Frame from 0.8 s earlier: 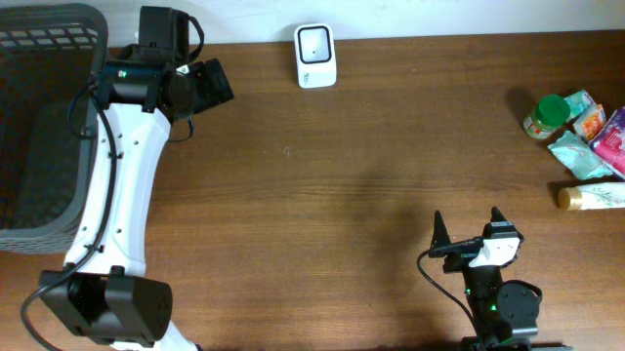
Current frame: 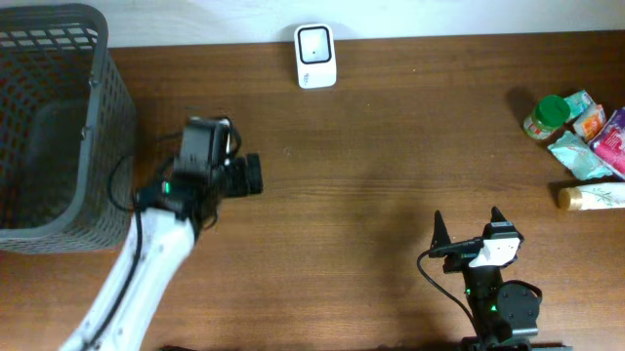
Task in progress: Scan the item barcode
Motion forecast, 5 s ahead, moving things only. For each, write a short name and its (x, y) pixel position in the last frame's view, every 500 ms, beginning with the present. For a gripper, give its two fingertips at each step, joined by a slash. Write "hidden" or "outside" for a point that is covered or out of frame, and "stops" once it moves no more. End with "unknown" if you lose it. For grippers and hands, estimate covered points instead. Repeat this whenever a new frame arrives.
robot's left gripper: (202, 170)/(252, 165) (189, 224)/(239, 227) (182, 224)/(232, 227) (171, 219)/(224, 225) (151, 225)/(203, 220) (155, 224)/(207, 221) (153, 225)/(205, 221) (155, 224)/(208, 221) (155, 224)/(208, 221) (151, 225)/(204, 221) (150, 225)/(203, 220)

